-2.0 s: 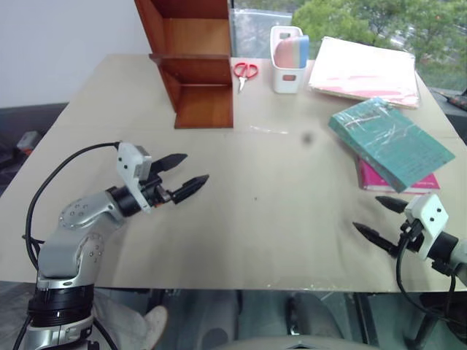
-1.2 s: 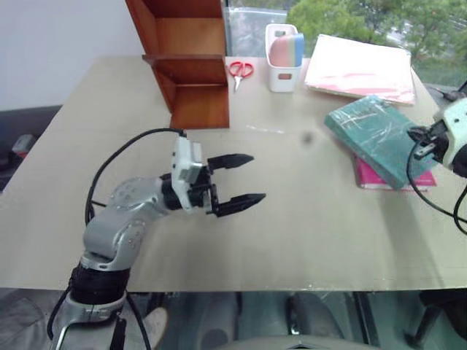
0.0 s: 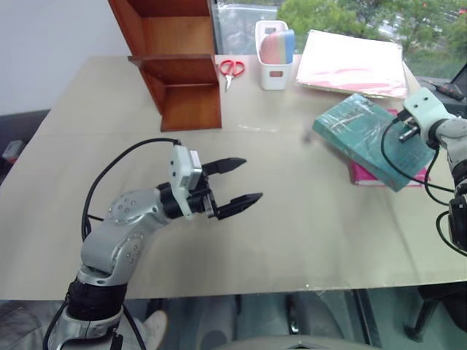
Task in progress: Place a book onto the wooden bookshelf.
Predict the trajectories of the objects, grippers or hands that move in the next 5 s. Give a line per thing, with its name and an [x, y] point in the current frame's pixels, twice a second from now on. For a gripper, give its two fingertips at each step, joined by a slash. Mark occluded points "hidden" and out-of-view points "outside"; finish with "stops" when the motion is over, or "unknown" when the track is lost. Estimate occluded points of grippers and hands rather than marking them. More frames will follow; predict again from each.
green plastic-wrapped book: [376, 141] [376, 141] [376, 141] [376, 141] [371, 139] [363, 136] [363, 136] [366, 136] [359, 133] stops
pink book: [386, 147] [386, 147] [386, 147] [386, 147] [379, 148] [366, 150] stops
right gripper: [399, 136]/[401, 132] [412, 144]/[414, 140] [428, 153]/[430, 150] [439, 165]/[441, 162] [418, 169]/[419, 166] [399, 175]/[400, 172] [420, 162]/[422, 159] [411, 139]/[412, 136] [402, 136]/[403, 133] [398, 128]/[399, 125] [366, 122]/[368, 119]

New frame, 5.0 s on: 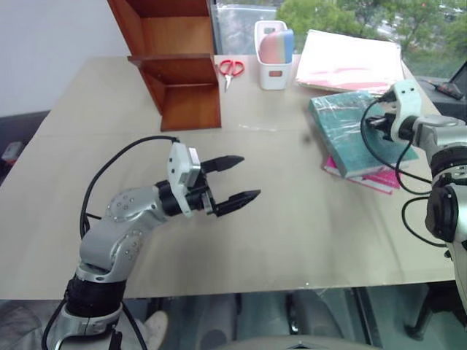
green plastic-wrapped book: [362, 135] [357, 139] [358, 136] [350, 136] [350, 136] [348, 136] [331, 133] [301, 125] [298, 122] stops
pink book: [368, 151] [363, 154] [365, 152] [365, 152] [365, 152] [362, 151] [348, 146] [323, 141] [317, 140] stops
left gripper: [244, 158]/[260, 191] [244, 160]/[260, 192] [244, 160]/[260, 192] [243, 161]/[259, 192] [242, 161]/[259, 192] [242, 160]/[258, 191] [239, 161]/[254, 193] [235, 163]/[250, 197] [233, 163]/[248, 196] [230, 162]/[247, 192] [216, 161]/[234, 190]
right gripper: [366, 122]/[368, 119] [362, 140]/[363, 137] [384, 121]/[384, 118] [387, 120]/[387, 117] [422, 118]/[424, 115] [401, 147]/[402, 144] [380, 153]/[381, 150] [344, 155]/[344, 152] [351, 164]/[351, 162] [302, 131]/[303, 129] [276, 137]/[277, 135]

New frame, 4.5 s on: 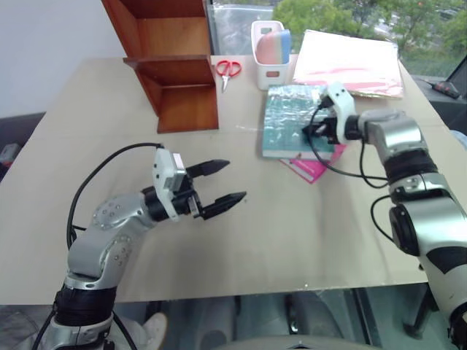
green plastic-wrapped book: [298, 122] [298, 122] [298, 122] [302, 123] [323, 125] [326, 126] [317, 126] [306, 129] [308, 132] stops
left gripper: [230, 162]/[247, 192] [216, 161]/[234, 190] [203, 161]/[222, 187] [195, 160]/[214, 185] [198, 157]/[217, 182] [204, 153]/[223, 179] [203, 157]/[222, 183] [208, 157]/[227, 181] [224, 150]/[243, 168] [240, 143]/[259, 155] [279, 142]/[278, 150]
right gripper: [302, 131]/[303, 129] [276, 137]/[277, 135] [249, 144]/[251, 141] [243, 145]/[246, 142] [282, 153]/[284, 150] [301, 118]/[302, 115] [337, 110]/[339, 107] [327, 127]/[332, 120] [318, 157]/[332, 139] [310, 187]/[331, 157] [326, 200]/[358, 172]

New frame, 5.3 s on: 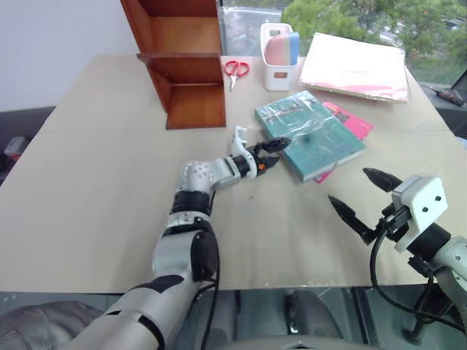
green plastic-wrapped book: [309, 135] [309, 135] [308, 135] [306, 134] [306, 136] [307, 136] [305, 115] [322, 55] [253, 25] [190, 29] [183, 34]
left gripper: [291, 141]/[282, 157] [295, 143]/[288, 157] [291, 144]/[286, 155] [287, 144]/[284, 153] [291, 141]/[286, 157] [291, 144]/[287, 157] [284, 134]/[281, 142] [282, 71]/[279, 78] [236, 24]/[234, 31] [199, 17]/[196, 30] [184, 11]/[175, 39]
right gripper: [328, 195]/[363, 169] [324, 188]/[360, 162] [322, 188]/[357, 161] [320, 188]/[354, 160] [320, 187]/[354, 159] [322, 188]/[355, 161] [322, 188]/[355, 161] [319, 174]/[353, 145] [316, 142]/[350, 109] [315, 119]/[349, 83] [311, 113]/[342, 73]

